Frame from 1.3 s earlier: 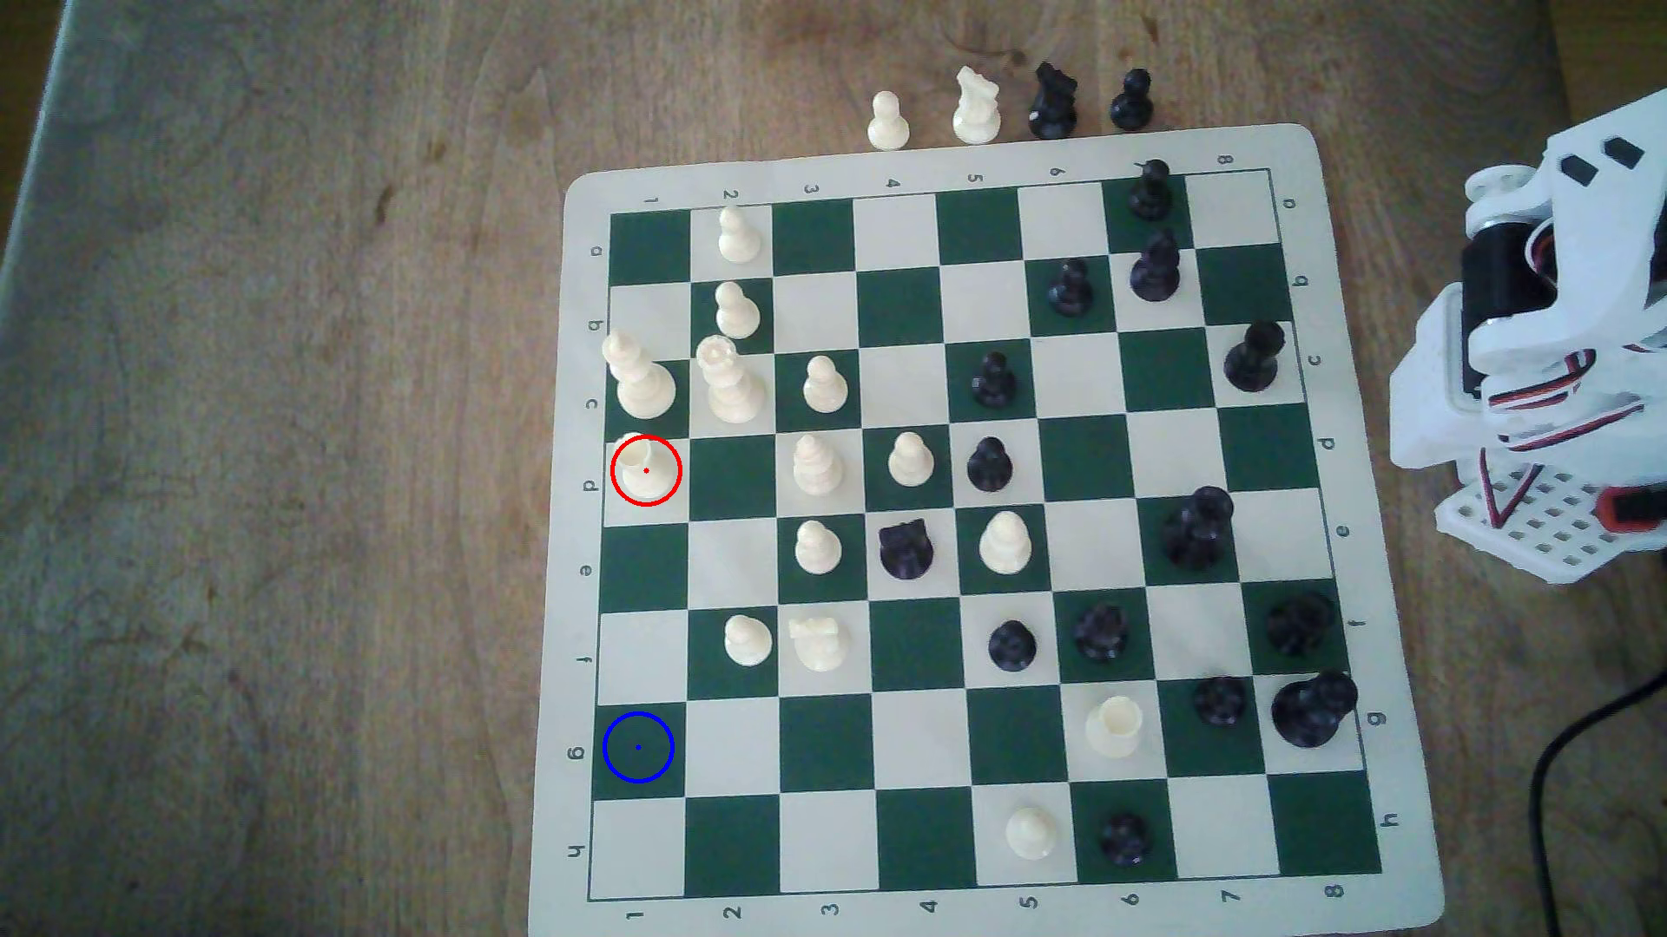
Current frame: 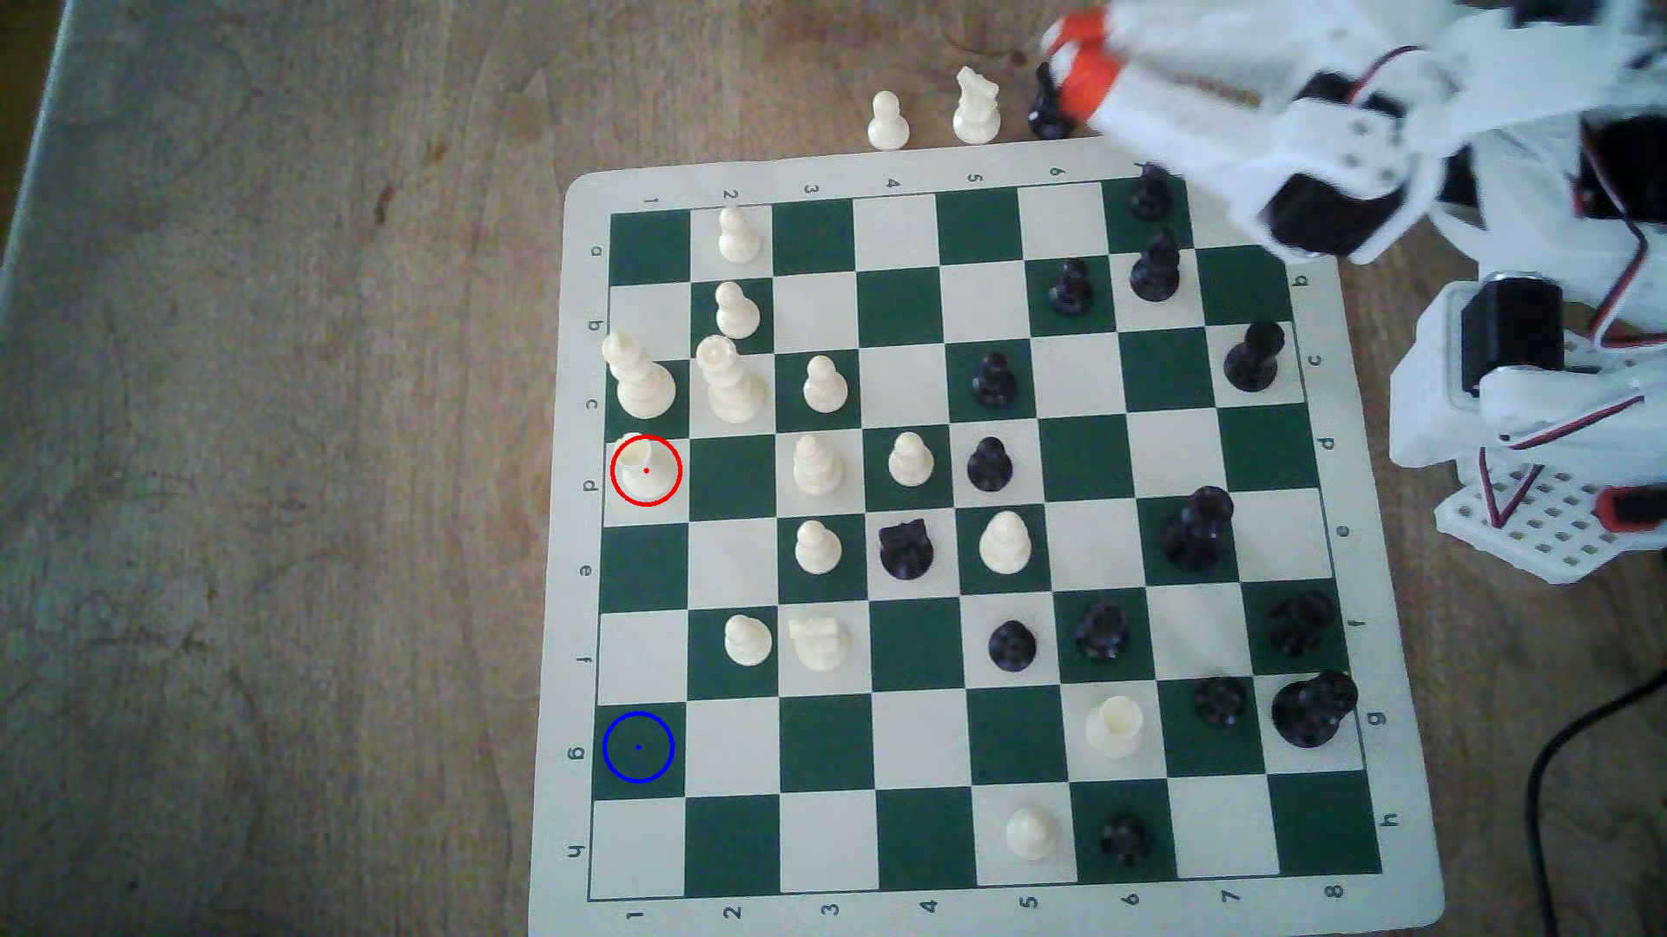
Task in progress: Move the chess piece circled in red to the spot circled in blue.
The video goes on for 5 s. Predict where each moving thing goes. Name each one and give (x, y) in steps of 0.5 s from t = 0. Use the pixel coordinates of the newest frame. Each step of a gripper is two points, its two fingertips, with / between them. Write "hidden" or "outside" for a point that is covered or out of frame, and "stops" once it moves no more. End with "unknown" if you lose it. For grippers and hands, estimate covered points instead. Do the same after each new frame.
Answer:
gripper: (1010, 113)/(1010, 113) (844, 309)/(844, 305) (701, 425)/(702, 419) (683, 467)/(686, 429) (669, 460)/(672, 420) (653, 474)/(656, 429) (633, 462)/(637, 416) (645, 470)/(648, 424) (610, 460)/(614, 413) (618, 486)/(621, 442) (622, 485)/(623, 466)

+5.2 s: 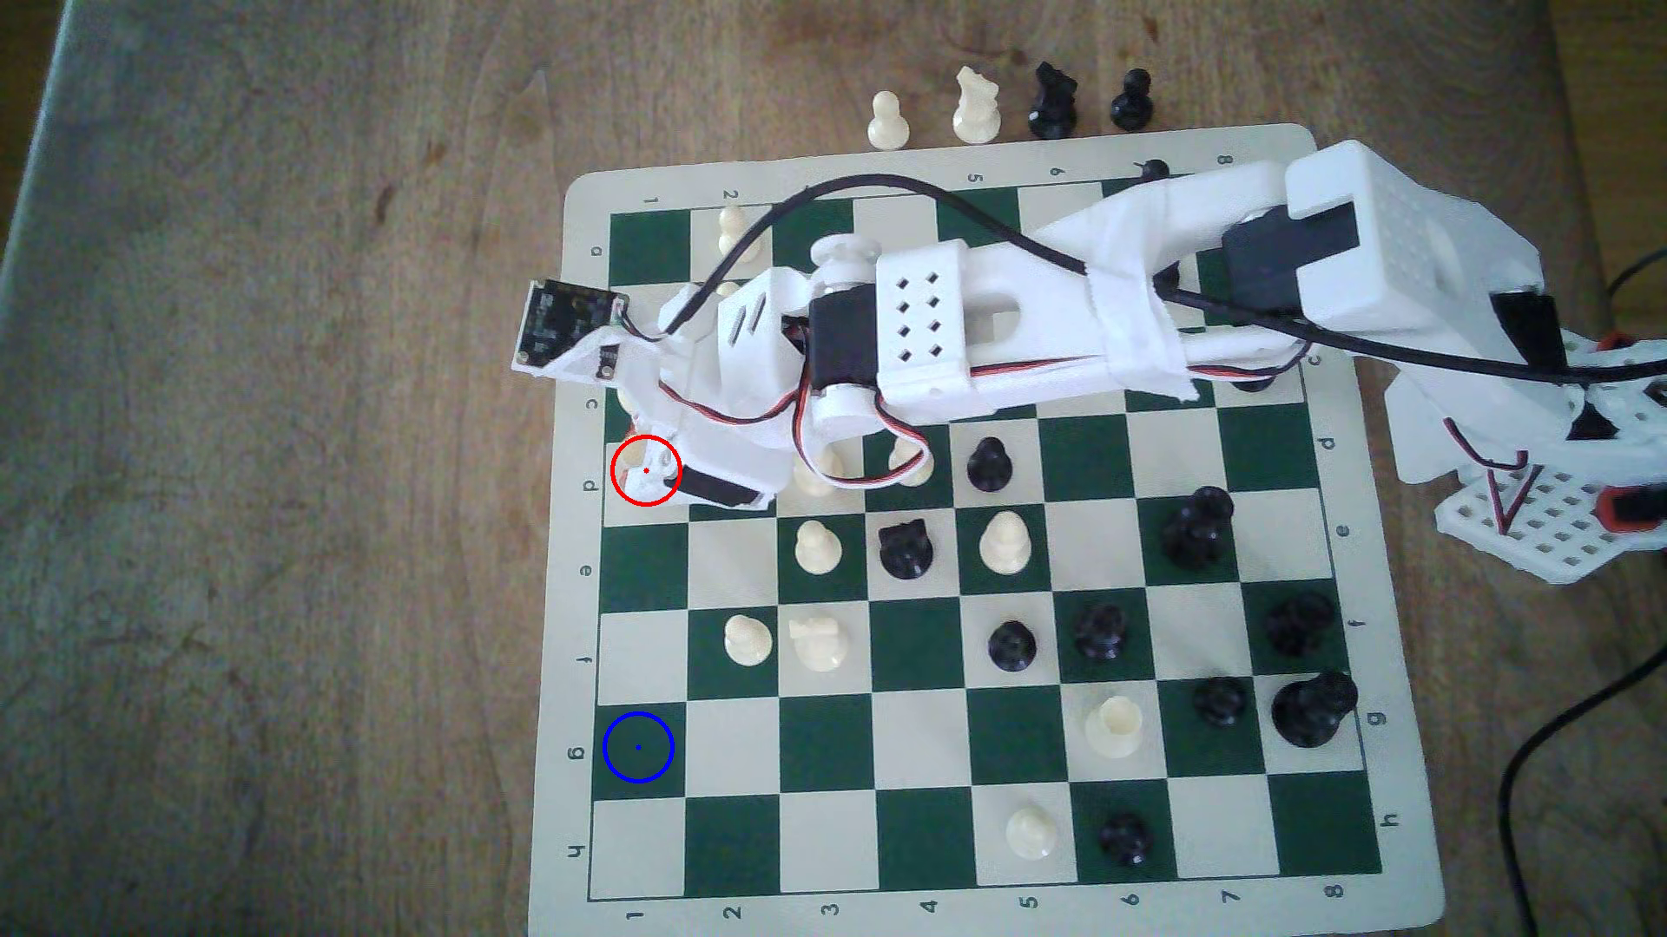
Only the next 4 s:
white rook: (641, 468) (626, 543) (617, 633) (622, 718) (631, 745) stops
gripper: (622, 487)/(623, 472) (607, 502)/(607, 486) (592, 690)/(589, 671) (601, 759)/(596, 741) (618, 781)/(613, 764) (629, 781)/(624, 764) (630, 775)/(625, 758) (631, 765)/(618, 718) (695, 690)/(677, 625)

